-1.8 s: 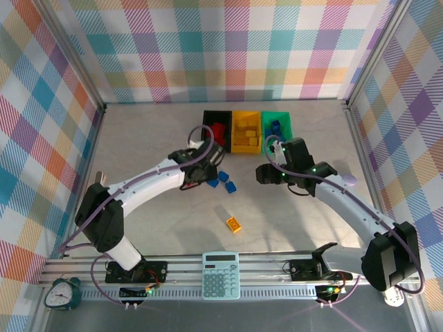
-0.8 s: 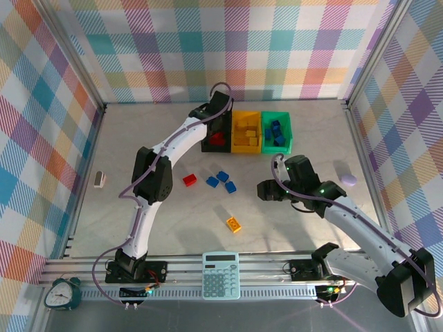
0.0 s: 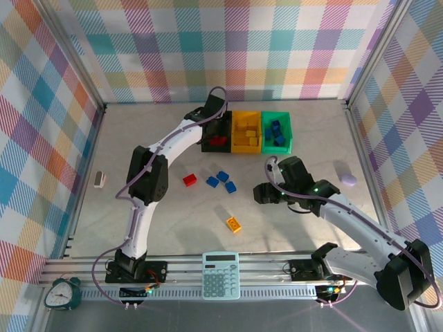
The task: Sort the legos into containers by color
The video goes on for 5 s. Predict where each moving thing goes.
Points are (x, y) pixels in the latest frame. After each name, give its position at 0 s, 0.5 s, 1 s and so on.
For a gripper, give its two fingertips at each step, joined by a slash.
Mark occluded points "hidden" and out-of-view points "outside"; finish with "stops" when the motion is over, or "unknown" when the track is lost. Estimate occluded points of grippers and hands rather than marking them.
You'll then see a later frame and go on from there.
red lego brick: (190, 180) (190, 180) (190, 180) hidden hidden hidden hidden hidden (212, 132) (211, 133) (210, 136)
robot's left gripper: (215, 128)/(226, 129) (184, 131)/(198, 131) (155, 172)/(168, 169) (154, 191)/(166, 189) (162, 189)/(174, 190) (164, 191)/(176, 193) stops
robot's right gripper: (255, 193)/(269, 191) (235, 199)/(250, 192) (209, 192)/(223, 184) (189, 184)/(205, 176) (184, 187)/(200, 179) (182, 186)/(196, 178) (187, 181)/(195, 176) (199, 154)/(208, 150) (208, 118)/(218, 116) (207, 123)/(217, 120) (206, 120)/(220, 116)

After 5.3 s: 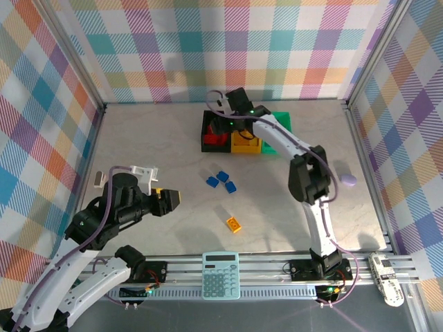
robot's left gripper: (167, 192)/(180, 193) (182, 189)/(195, 190) (205, 212)/(221, 210) (224, 215)/(240, 211) (224, 223)/(239, 219) (228, 224)/(238, 222) (227, 206)/(234, 205) (224, 145)/(231, 145) (242, 127)/(248, 128) (241, 122)/(250, 123) (228, 126)/(244, 129)
robot's right gripper: (215, 127)/(230, 123) (237, 148)/(253, 142) (266, 170)/(284, 168) (272, 172)/(292, 171) (272, 172)/(293, 171) (273, 172)/(293, 171) (275, 171)/(295, 170) (276, 171)/(296, 170) (275, 177)/(293, 177) (274, 178)/(292, 178) (271, 180)/(289, 180)

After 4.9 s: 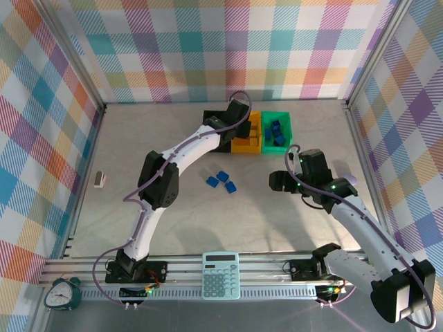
blue lego brick: (230, 187) (230, 187) (230, 187) hidden hidden hidden hidden hidden (275, 134) stops
robot's left gripper: (230, 124)/(245, 127) (206, 133)/(224, 139) (194, 186)/(207, 194) (201, 188)/(213, 196) (201, 188)/(213, 197) (201, 188)/(213, 196) (201, 188)/(213, 197) (200, 187)/(212, 195) (195, 183)/(210, 190) (202, 178)/(218, 184) (204, 175)/(217, 182)
robot's right gripper: (272, 179)/(290, 179) (262, 181)/(280, 180) (237, 183)/(253, 179) (223, 188)/(237, 183) (226, 189)/(237, 185) (228, 187)/(235, 184) (239, 172)/(246, 169) (265, 136)/(273, 135) (267, 124)/(280, 123) (269, 141)/(283, 140) (272, 159)/(287, 159)

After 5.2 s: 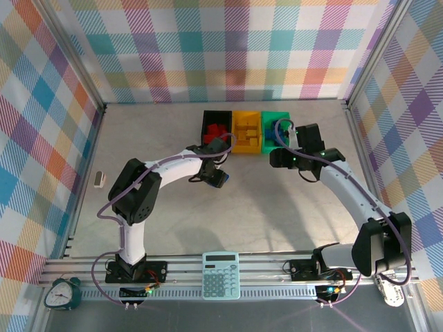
blue lego brick: (213, 182) hidden hidden hidden hidden hidden hidden (278, 133) (278, 133) (278, 133) hidden
robot's left gripper: (205, 176)/(218, 182) (207, 181)/(217, 186) (208, 178)/(216, 182) (223, 143)/(231, 147) (252, 131)/(260, 135) (271, 127)/(280, 131) (265, 124)/(277, 129) (213, 121)/(228, 125) (189, 164)/(204, 169) (196, 170)/(209, 177) (198, 171)/(211, 178)
robot's right gripper: (273, 158)/(289, 158) (274, 159)/(290, 159) (276, 165)/(292, 165) (279, 169)/(294, 170) (282, 169)/(297, 170) (283, 172)/(298, 174) (281, 174)/(296, 176) (250, 184)/(264, 180) (229, 175)/(239, 169) (219, 180)/(228, 173) (221, 179)/(227, 175)

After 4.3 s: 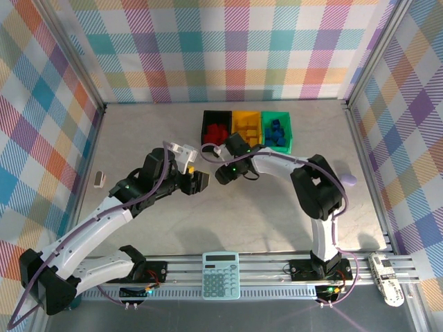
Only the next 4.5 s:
robot's left gripper: (194, 169)/(208, 176) (197, 171)/(210, 178) (198, 172)/(211, 179) (199, 172)/(211, 179) (199, 172)/(212, 180) (196, 173)/(209, 180) (192, 169)/(207, 178) (177, 151)/(203, 160) (125, 161)/(152, 156) (130, 179)/(152, 173)
robot's right gripper: (220, 178)/(229, 171) (220, 180)/(228, 174) (222, 178)/(227, 175) (244, 147)/(250, 144) (273, 131)/(279, 130) (267, 126)/(280, 125) (269, 132)/(284, 131) (274, 135)/(298, 135) (299, 156)/(323, 159) (291, 167)/(313, 168)

